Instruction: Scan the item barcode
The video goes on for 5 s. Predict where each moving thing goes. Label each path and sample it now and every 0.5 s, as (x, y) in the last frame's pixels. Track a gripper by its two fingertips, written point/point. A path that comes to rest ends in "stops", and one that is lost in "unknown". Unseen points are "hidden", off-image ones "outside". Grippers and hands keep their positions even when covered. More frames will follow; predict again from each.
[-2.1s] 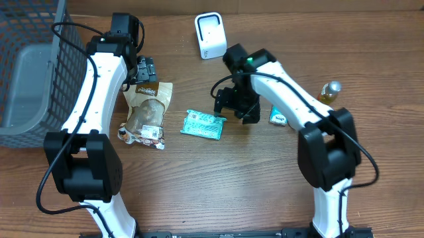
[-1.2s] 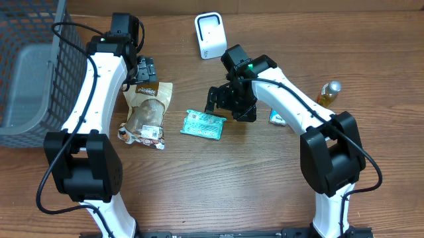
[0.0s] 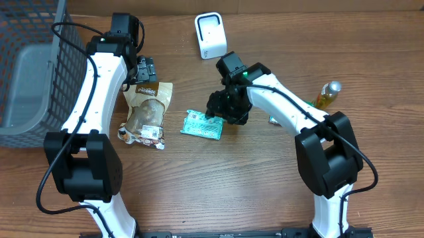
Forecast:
teal wipes packet: (203, 124) (203, 124) (203, 124) (200, 124) (193, 124) stops
robot's right gripper: (208, 117)/(227, 122) (209, 125)/(227, 130) (206, 120)/(225, 126) (210, 127)/(223, 131) (198, 124)/(212, 128) (199, 124)/(214, 128) (201, 123)/(215, 126) stops

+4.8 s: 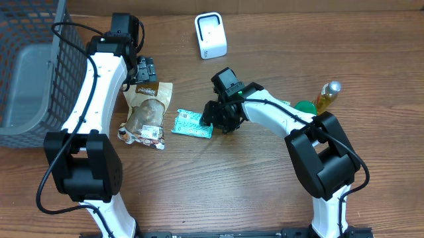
teal wipes packet: (193, 124) (193, 124) (193, 124) (196, 123) (200, 125) (202, 131) (204, 136) stops
robot's right gripper: (202, 123)/(215, 126) (204, 124)/(213, 127) (205, 125)/(212, 128) (206, 126)/(208, 127) (214, 124)/(214, 124) (213, 121)/(213, 121) (220, 131)/(220, 131) stops

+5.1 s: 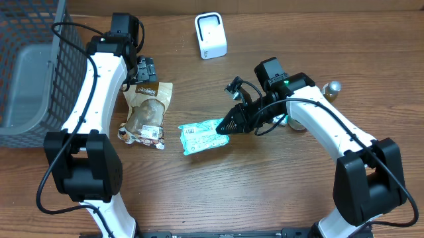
teal wipes packet: (204, 136) (204, 136) (204, 136) (204, 136) (204, 136) (204, 136) (205, 134) (205, 132) (207, 128) stops
robot's right gripper: (219, 131)/(219, 131) (219, 131)/(219, 131) (219, 131)/(219, 131) (219, 131)/(219, 131) (219, 131)/(219, 131) (219, 131)/(219, 131) (220, 131)/(220, 131) (220, 127)/(220, 127) (223, 123)/(223, 123) stops

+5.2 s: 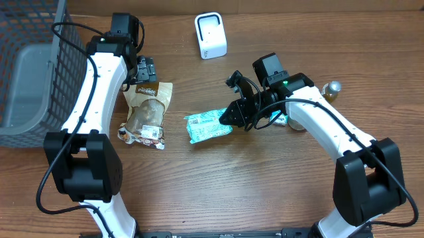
teal wipes packet: (208, 126) (208, 112) (207, 99) (200, 65) (199, 22) (206, 17) (213, 23) (212, 27) (211, 31) (213, 39) (217, 74)
robot's right gripper: (222, 121)/(222, 121) (222, 120)/(222, 120) (222, 100)/(222, 100) (212, 57)/(212, 57) (211, 22)/(211, 22) (212, 22)/(212, 22) (220, 25)/(220, 25) (219, 34)/(219, 34) (212, 40)/(212, 40) (217, 41)/(217, 41) (228, 62)/(228, 62)

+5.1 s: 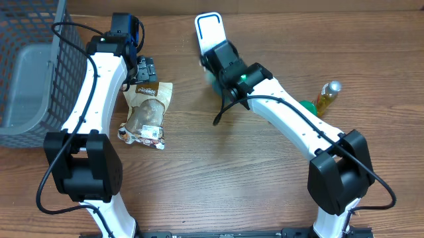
teal wipes packet: (217, 81) (230, 122) (233, 130) (233, 130) (233, 130) (237, 130) (258, 128) (261, 124) stops
small teal tissue pack: hidden (280, 112) (280, 112) (280, 112) (280, 112) (281, 110) (286, 100) hidden hidden hidden (286, 100)
robot's right gripper: (229, 82)/(229, 82) (235, 118)/(243, 113) (228, 105)/(241, 104) (202, 125)/(211, 124) (211, 134)/(219, 133) (228, 138)/(237, 138) (246, 136)/(254, 137) (235, 105)/(241, 105) (240, 109)/(249, 110) stops

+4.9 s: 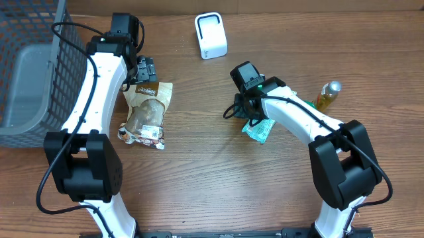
teal wipes packet: (261, 124) (261, 124) (270, 125) (279, 127) stops
robot's right gripper: (243, 111)/(251, 112) (242, 111)/(250, 112) (255, 129)/(264, 130) (231, 117)/(260, 120) (227, 111)/(256, 114) (227, 111)/(256, 114) (230, 108)/(260, 111) (239, 93)/(272, 95) stops

